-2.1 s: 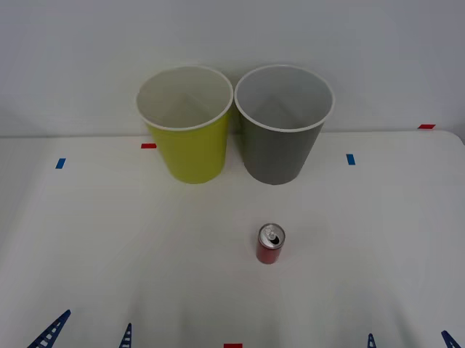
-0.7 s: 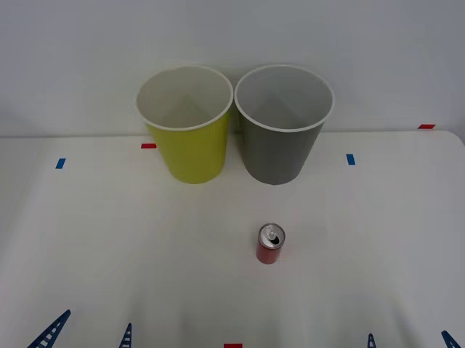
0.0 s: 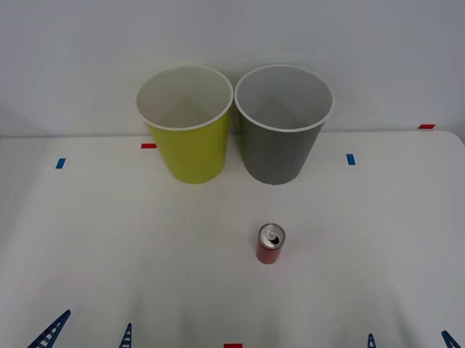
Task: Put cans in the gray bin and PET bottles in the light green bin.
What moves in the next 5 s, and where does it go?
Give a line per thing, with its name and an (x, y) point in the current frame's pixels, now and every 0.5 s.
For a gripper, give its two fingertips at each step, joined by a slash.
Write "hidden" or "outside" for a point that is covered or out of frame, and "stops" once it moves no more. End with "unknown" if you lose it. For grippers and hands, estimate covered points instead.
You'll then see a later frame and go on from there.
robot's right gripper: (374, 337)/(442, 334) (374, 337)/(442, 334) (374, 337)/(442, 334) (365, 343)/(432, 338) (335, 330)/(395, 318) (295, 299)/(348, 285) (268, 268)/(317, 254) (258, 256)/(305, 240) (250, 245)/(294, 228) (252, 237)/(290, 223) (269, 229)/(274, 228)

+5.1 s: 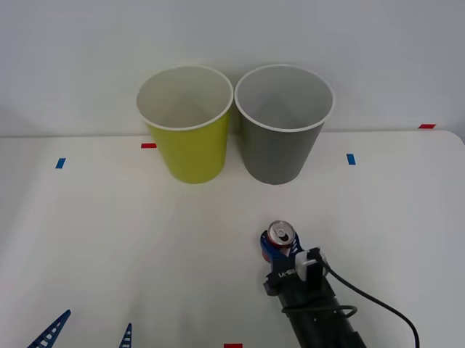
red soda can: (278, 242) (291, 222) (304, 202) (308, 168) (304, 125) (302, 92) (299, 65) (296, 50) (284, 91) (275, 135) hidden
robot's right gripper: (271, 227)/(273, 227) (277, 209)/(278, 209) (294, 191)/(296, 191) (297, 153)/(299, 152) (297, 112)/(299, 111) (294, 57)/(296, 57) (295, 36)/(297, 36) (288, 32)/(290, 31) (275, 33)/(293, 29) (259, 28)/(312, 15) (286, 70)/(344, 56)

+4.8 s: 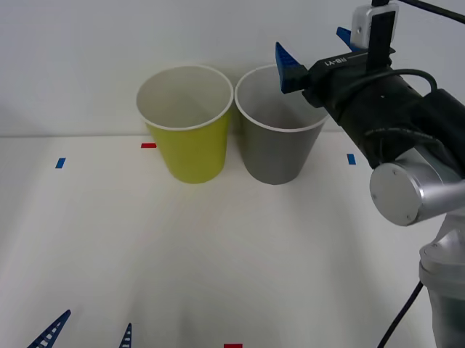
robot's right gripper: (279, 41)/(335, 27) (297, 110)/(355, 96) (304, 163)/(361, 143) (312, 172)/(370, 154) (334, 232)/(390, 220) (360, 268)/(418, 261) (374, 299)/(437, 293) (373, 305)/(435, 300) stops

